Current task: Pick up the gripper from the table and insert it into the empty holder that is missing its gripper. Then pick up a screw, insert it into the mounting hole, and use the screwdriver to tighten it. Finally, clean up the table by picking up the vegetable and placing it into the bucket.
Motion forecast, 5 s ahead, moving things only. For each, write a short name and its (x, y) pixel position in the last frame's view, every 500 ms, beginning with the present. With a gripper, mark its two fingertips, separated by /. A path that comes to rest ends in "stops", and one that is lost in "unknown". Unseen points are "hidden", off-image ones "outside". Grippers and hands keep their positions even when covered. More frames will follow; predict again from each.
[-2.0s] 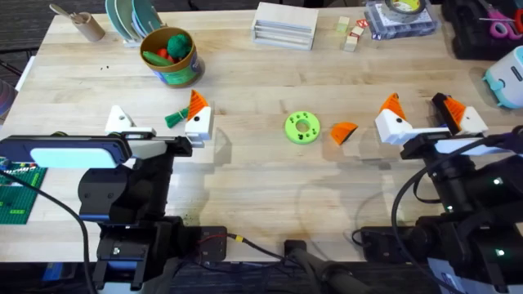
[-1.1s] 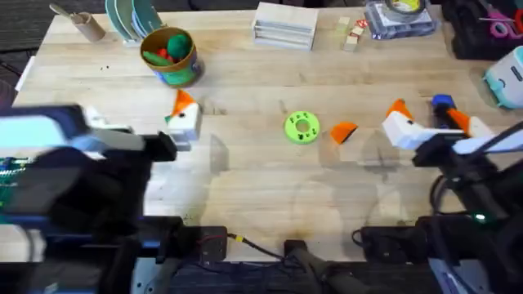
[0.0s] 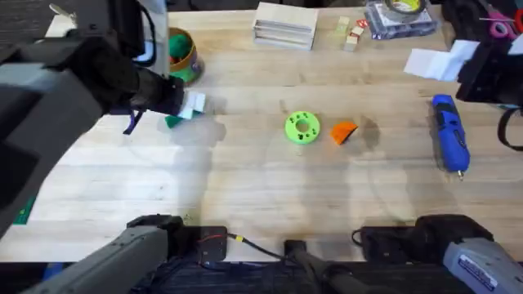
left gripper: (131, 98)/(188, 106) (147, 100)/(193, 115) (127, 88)/(188, 106) (29, 65)/(165, 67) (33, 11)/(181, 47) (61, 4)/(203, 49) (79, 8)/(217, 53) (112, 40)/(231, 75) (145, 77)/(237, 96) (163, 91)/(241, 107) (169, 95)/(244, 113)

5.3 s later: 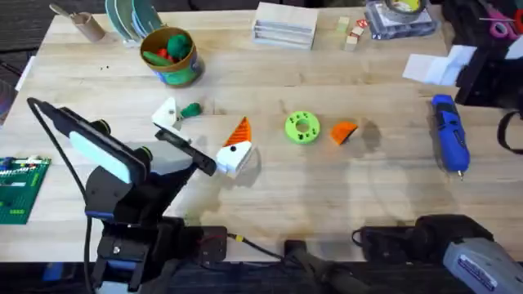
left gripper: (172, 97)/(246, 116) (172, 97)/(246, 116) (172, 97)/(246, 116) (172, 97)/(246, 116) (172, 97)/(246, 116) (181, 98)/(253, 123) (201, 106)/(265, 145) (221, 114)/(276, 167) (227, 119)/(279, 174) stops
right gripper: (422, 74)/(461, 78) (422, 74)/(461, 78) (422, 74)/(461, 78) (422, 74)/(461, 78) (422, 74)/(461, 78) (413, 70)/(451, 77) (385, 93)/(421, 98) (357, 116)/(390, 118) (340, 131)/(369, 130) (336, 134)/(359, 133) (338, 130)/(352, 133)

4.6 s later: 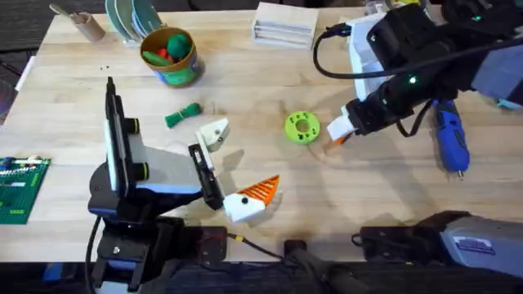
orange gripper fingertip: (343, 132) (342, 130) (349, 92) (359, 70) (365, 74) (330, 85) (275, 111) (250, 125) (242, 127) (235, 129) (226, 130)
left gripper: (227, 119)/(279, 175) (227, 119)/(279, 175) (227, 119)/(279, 175) (227, 119)/(279, 175) (227, 119)/(279, 175) (227, 119)/(279, 175) (227, 119)/(279, 175) (226, 119)/(279, 173) (225, 118)/(278, 171) (223, 117)/(277, 169) (218, 115)/(274, 163)
right gripper: (336, 134)/(357, 134) (339, 129)/(351, 133) (349, 90)/(356, 96) (359, 67)/(365, 75) (365, 72)/(370, 81) (332, 82)/(337, 93) (282, 105)/(287, 116) (259, 118)/(264, 129) (250, 120)/(255, 131) (242, 122)/(247, 134) (227, 119)/(233, 133)

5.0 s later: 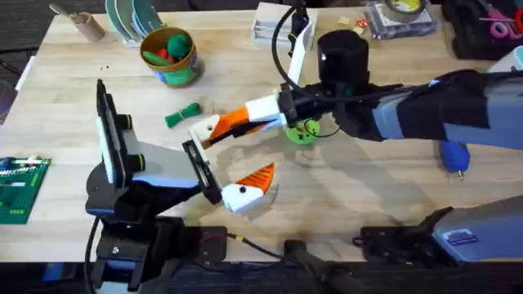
left gripper: (218, 115)/(274, 163) (217, 114)/(273, 159) (235, 121)/(276, 166) (253, 128)/(279, 173) stops
right gripper: (227, 119)/(233, 133) (226, 118)/(231, 131) (241, 93)/(251, 107) (257, 69)/(271, 83) (288, 60)/(307, 71) (322, 54)/(346, 61) (334, 69)/(360, 73) (310, 114)/(337, 117) (297, 131)/(321, 130) (292, 141)/(309, 138) (296, 139)/(305, 139)

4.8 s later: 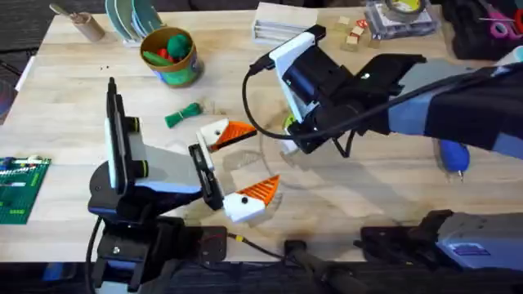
right gripper: (295, 140)/(305, 140) (297, 138)/(305, 139) (299, 136)/(305, 138) (299, 121)/(303, 124) (287, 95)/(291, 97) (245, 100)/(249, 103) (224, 120)/(228, 122) (219, 127)/(223, 129) (216, 131)/(221, 133) (217, 128)/(224, 131) (221, 114)/(233, 117)

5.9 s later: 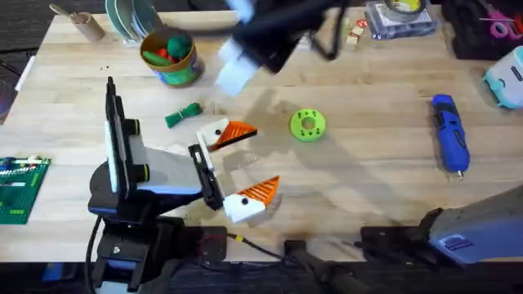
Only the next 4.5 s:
orange gripper fingertip: (233, 135) (233, 135) (233, 135) (238, 143) (245, 152) (249, 157) stops
small black screw: (218, 132) (218, 132) (218, 132) (221, 141) (226, 153) (228, 158) stops
left gripper: (257, 131)/(279, 176) (257, 131)/(279, 176) (257, 131)/(279, 176) (261, 138)/(275, 166) (266, 148)/(270, 155) (269, 155)/(271, 158) (271, 161)/(272, 163) stops
right gripper: (228, 88)/(249, 92) (353, 34)/(379, 37) (429, 55)/(472, 61) (452, 64)/(496, 74) (464, 66)/(506, 78) (450, 88)/(490, 93) (434, 108)/(469, 110) (428, 120)/(462, 120) (430, 123)/(463, 121) (436, 120)/(464, 122)

